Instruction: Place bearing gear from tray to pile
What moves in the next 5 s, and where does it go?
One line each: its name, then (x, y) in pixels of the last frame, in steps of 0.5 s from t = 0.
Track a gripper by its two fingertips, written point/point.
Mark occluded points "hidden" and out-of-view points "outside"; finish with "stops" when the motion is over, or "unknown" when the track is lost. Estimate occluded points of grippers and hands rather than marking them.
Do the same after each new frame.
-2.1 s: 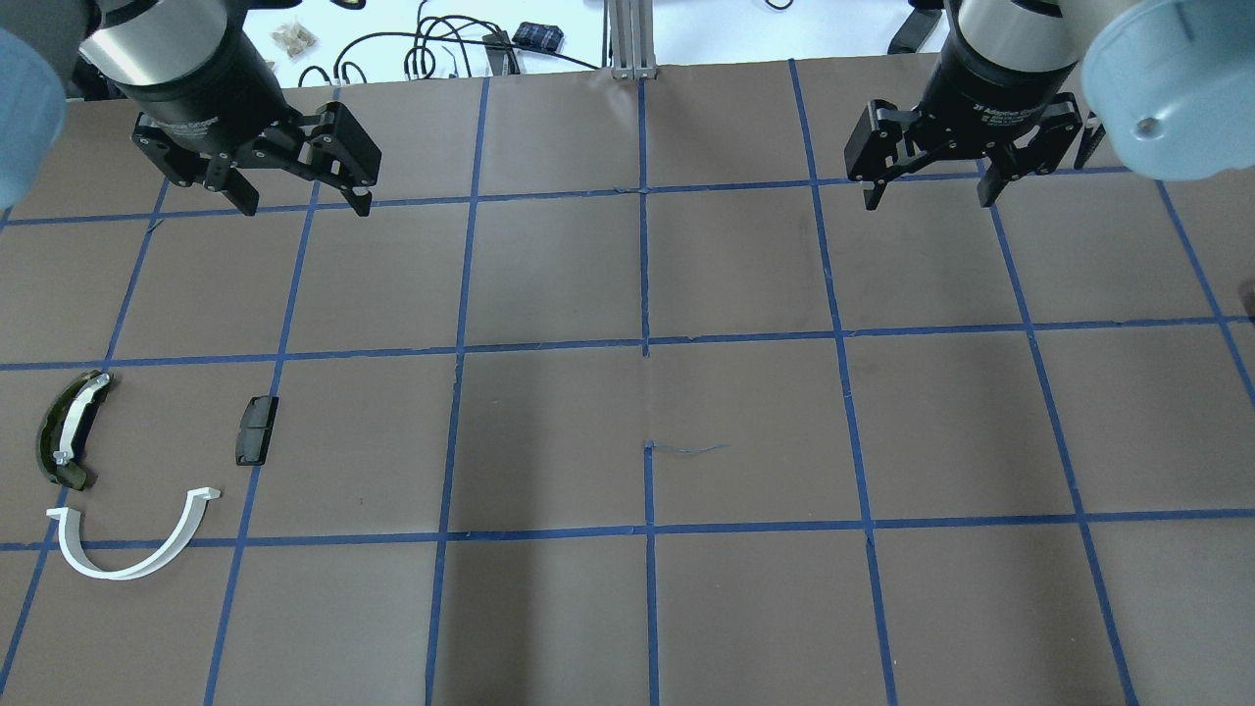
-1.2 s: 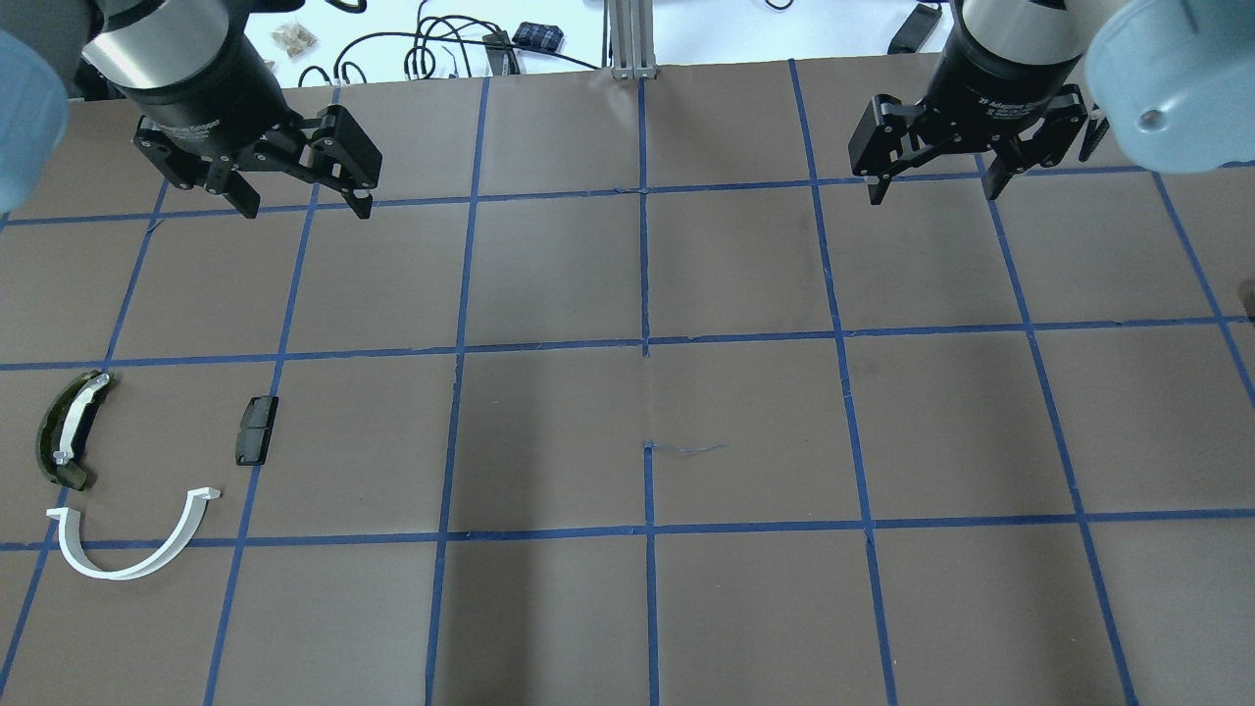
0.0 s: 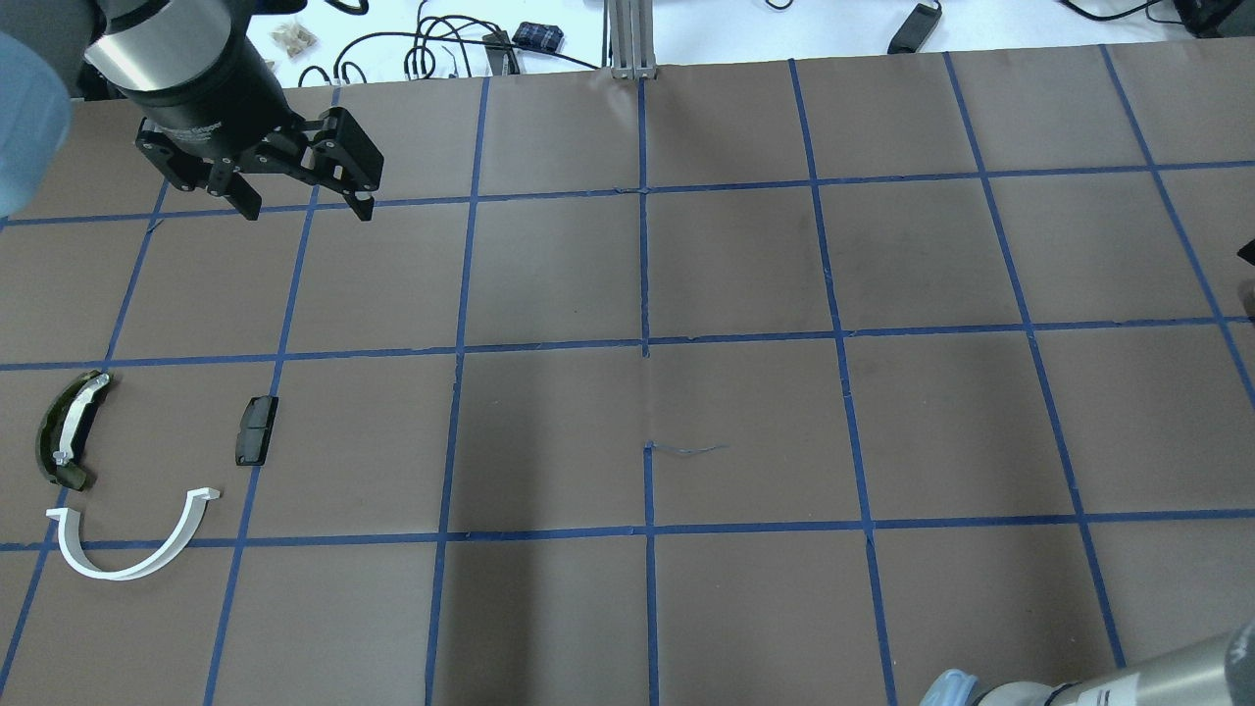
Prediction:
small black bearing gear: hidden hidden hidden hidden hidden hidden hidden hidden hidden (1130, 213) (905, 241)
robot's right gripper: outside outside outside outside outside outside outside outside outside (1112, 198)/(1110, 176) (864, 215)/(880, 200)

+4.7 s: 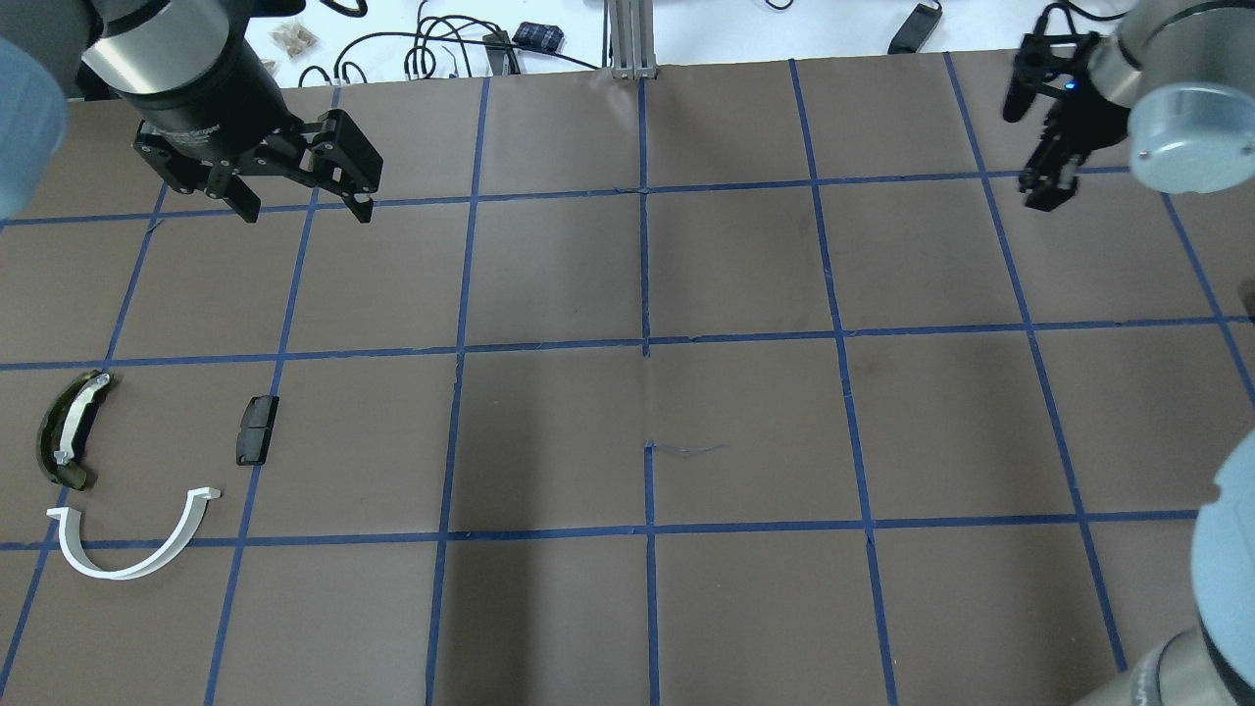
small black bearing gear: (1037, 204) (834, 261) (645, 315) (645, 334) stops
robot's left gripper: (262, 217)/(365, 216) (262, 217)/(365, 216) (258, 220)/(362, 219) (254, 223)/(359, 223) (259, 233)/(363, 234) (317, 243)/(415, 238) (479, 261)/(561, 252) (567, 294)/(639, 287) (612, 330)/(679, 325) (617, 335)/(678, 331) (636, 339)/(657, 339)
robot's right gripper: (1022, 193)/(1028, 173) (790, 241)/(809, 230) (657, 317)/(678, 310) (638, 341)/(663, 334) (644, 297)/(710, 280) (805, 210)/(874, 186) (1054, 189)/(1124, 161) outside outside outside outside

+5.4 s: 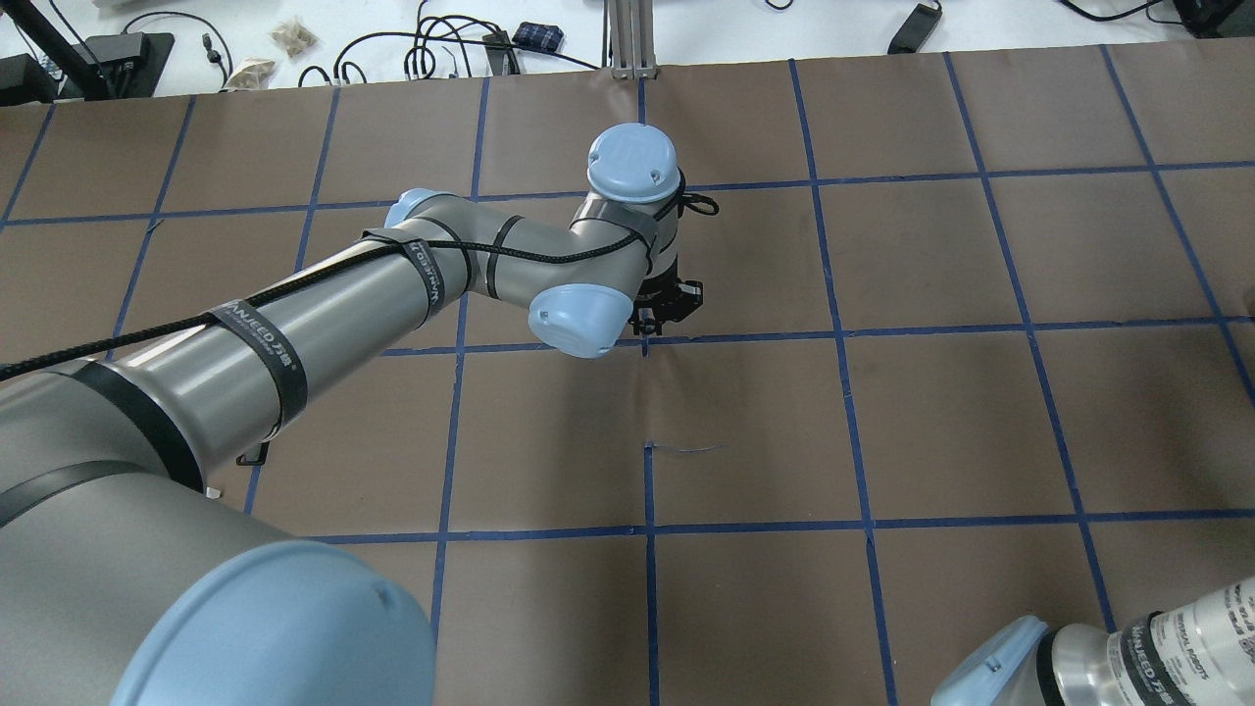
small black bearing gear: (649, 331) (506, 278) (338, 279) (217, 340) (188, 383) (189, 395) (194, 402) (194, 402) (194, 402) hidden hidden
small black bearing gear: hidden hidden hidden (902, 237) (723, 289) (677, 313) (650, 332) stops
robot's left gripper: (637, 328)/(655, 327) (506, 276)/(524, 278) (323, 277)/(342, 281) (209, 338)/(227, 341) (178, 393)/(195, 395) (157, 369)/(198, 373) (204, 287)/(270, 298) (362, 266)/(433, 265) (534, 294)/(604, 284) (613, 336)/(679, 327) (634, 343)/(671, 340)
robot's right gripper: outside outside (1230, 244)/(1248, 236) (906, 234)/(926, 230) (678, 303)/(697, 303) (648, 322)/(666, 321) (626, 288)/(695, 286) (726, 200)/(809, 200) (830, 180)/(936, 181) (850, 250)/(959, 250) (850, 252)/(960, 249)

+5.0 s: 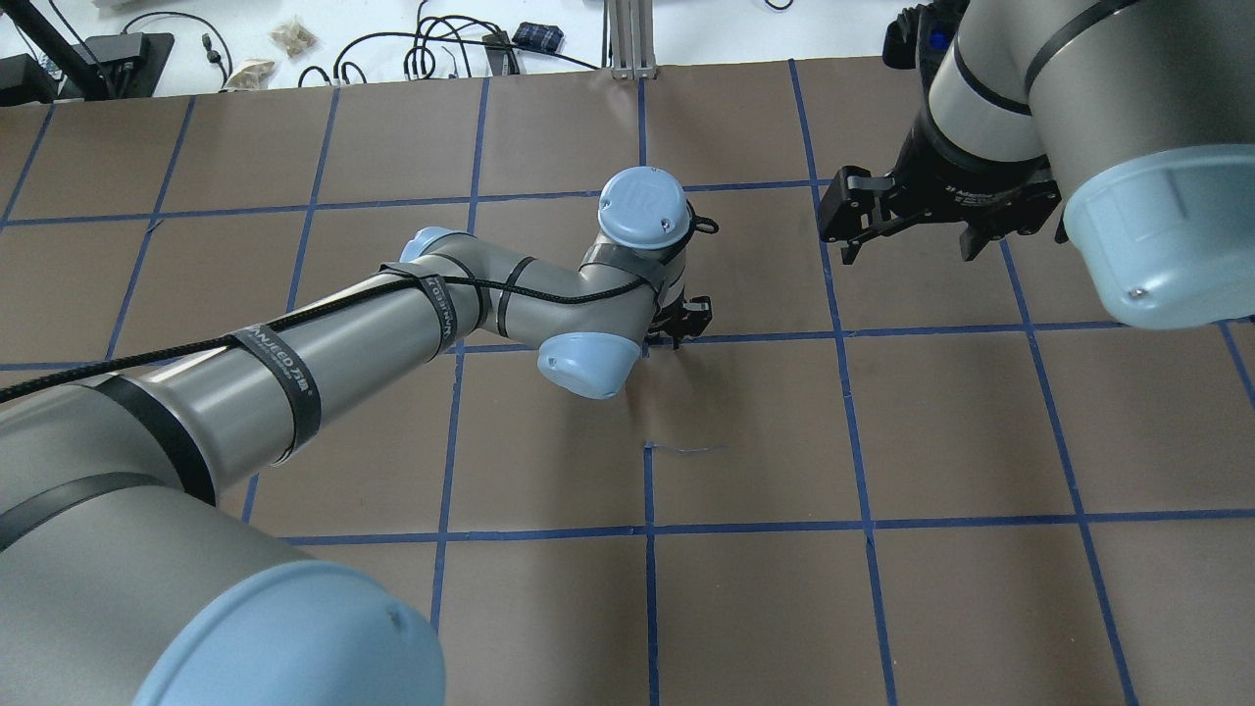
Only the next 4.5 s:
small black bearing gear: (649, 333) (653, 328) (544, 294) (376, 298) (215, 354) (148, 396) (157, 409) (169, 411) stops
robot's left gripper: (631, 344)/(674, 340) (646, 330)/(662, 329) (555, 283)/(570, 283) (334, 284)/(351, 286) (173, 348)/(189, 351) (138, 399)/(152, 400) (152, 414)/(166, 415) (159, 412)/(174, 413) (152, 361)/(193, 368) (188, 303)/(242, 310)

